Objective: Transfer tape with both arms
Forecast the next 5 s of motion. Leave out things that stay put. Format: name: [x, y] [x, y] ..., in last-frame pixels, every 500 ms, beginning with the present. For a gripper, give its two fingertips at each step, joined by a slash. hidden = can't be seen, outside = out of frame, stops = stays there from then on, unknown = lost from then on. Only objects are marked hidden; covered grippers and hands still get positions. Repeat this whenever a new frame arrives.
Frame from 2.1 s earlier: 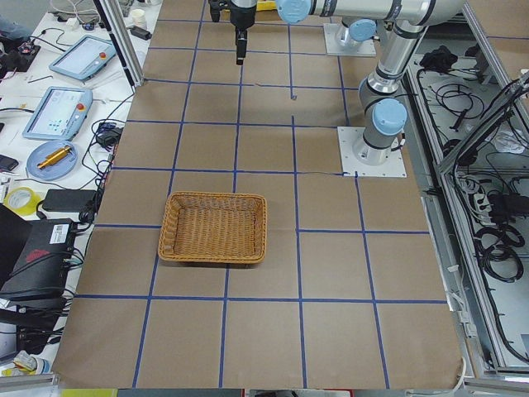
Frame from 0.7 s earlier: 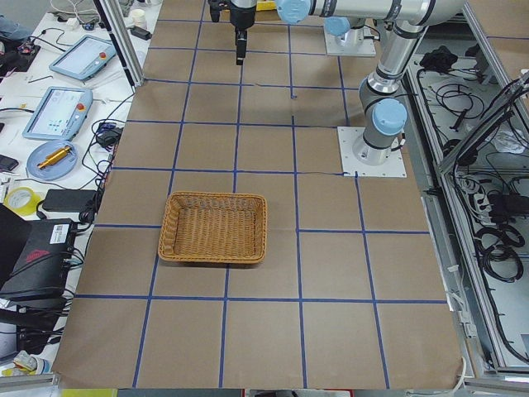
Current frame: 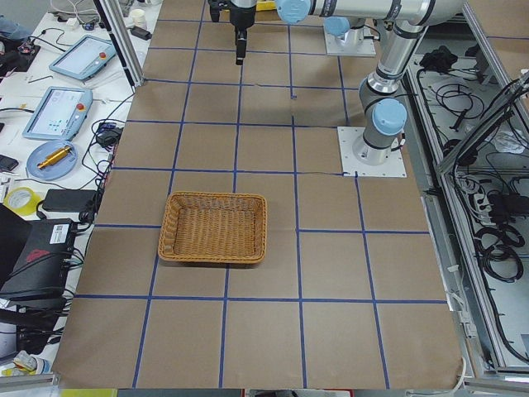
yellow tape roll: hidden hidden hidden hidden [235, 20] [244, 44] [254, 67] [260, 82] stops
robot's left gripper: [239, 65]/[238, 48] [239, 65]/[238, 48] [239, 65]/[238, 48] [239, 65]/[238, 48] [239, 65]/[238, 48] [240, 65]/[239, 48] [240, 65]/[239, 48] [240, 65]/[239, 48] [241, 66]/[240, 49] [246, 67]/[245, 51] [260, 84]/[261, 70]
robot's right gripper: outside outside outside outside [228, 36]/[230, 34] [237, 69]/[240, 67] [252, 83]/[254, 80] [247, 80]/[257, 71] [234, 44]/[243, 34] [238, 8]/outside outside

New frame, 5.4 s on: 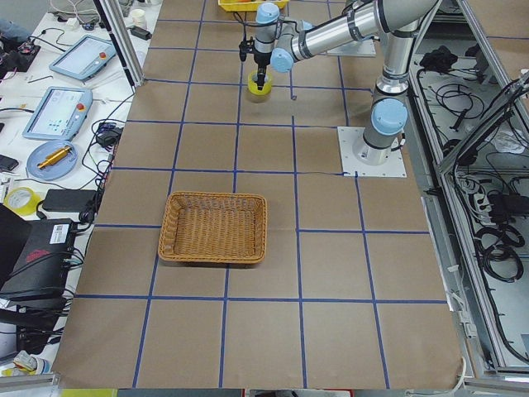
yellow tape roll: [260, 82] [260, 82] [259, 82] [243, 88] [217, 100] [206, 138] [205, 194] [205, 216] [206, 221] stops
robot's left gripper: [260, 92]/[261, 78] [256, 96]/[257, 82] [259, 94]/[260, 85] [247, 90]/[248, 87] [216, 97]/[217, 93] [196, 152]/[198, 148] [193, 213]/[196, 208] [198, 235]/[201, 230] [200, 236]/[205, 222] [199, 174]/[206, 152] [216, 84]/[217, 65]

